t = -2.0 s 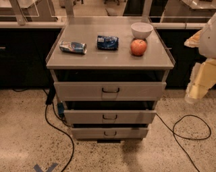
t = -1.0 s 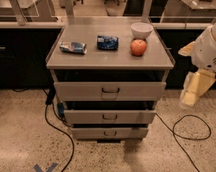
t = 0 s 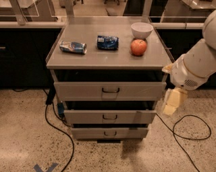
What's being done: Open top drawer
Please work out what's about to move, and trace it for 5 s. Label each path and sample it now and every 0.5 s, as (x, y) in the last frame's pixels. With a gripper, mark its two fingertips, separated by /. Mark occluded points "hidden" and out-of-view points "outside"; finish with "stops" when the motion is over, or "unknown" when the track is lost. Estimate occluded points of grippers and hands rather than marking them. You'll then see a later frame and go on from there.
robot gripper: (163, 70)/(166, 115) (160, 69)/(160, 114) (153, 72)/(153, 115) (144, 76)/(144, 117) (138, 79)/(138, 117) (134, 80)/(133, 117) (130, 81)/(129, 117) (126, 81)/(126, 115) (124, 80)/(124, 114) stops

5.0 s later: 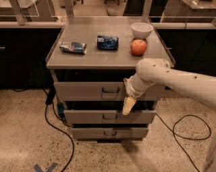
gray top drawer: (110, 88) (110, 90) (110, 95) (110, 95) (110, 95) (110, 97) (111, 105) stops
robot gripper: (125, 80)/(125, 114) (124, 82)/(125, 117) (124, 89)/(124, 124) (123, 89)/(123, 123) (123, 88)/(122, 123) (124, 90)/(124, 125) (127, 100)/(127, 137) (127, 102)/(127, 139) (128, 103)/(128, 141) (127, 107)/(128, 149) (127, 107)/(128, 151)

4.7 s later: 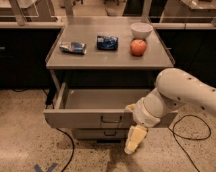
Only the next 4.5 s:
gray top drawer: (111, 105) (111, 105) (111, 105) (111, 106) (111, 109) (111, 112) (111, 113) (111, 113) (111, 117) (111, 121)
robot gripper: (127, 108)/(128, 152) (127, 107)/(129, 150) (127, 105)/(129, 146) (127, 105)/(129, 145) (130, 111)/(131, 151) (133, 116)/(133, 157) (132, 118)/(132, 159) (130, 119)/(131, 159) (130, 125)/(132, 163) (130, 132)/(132, 170)

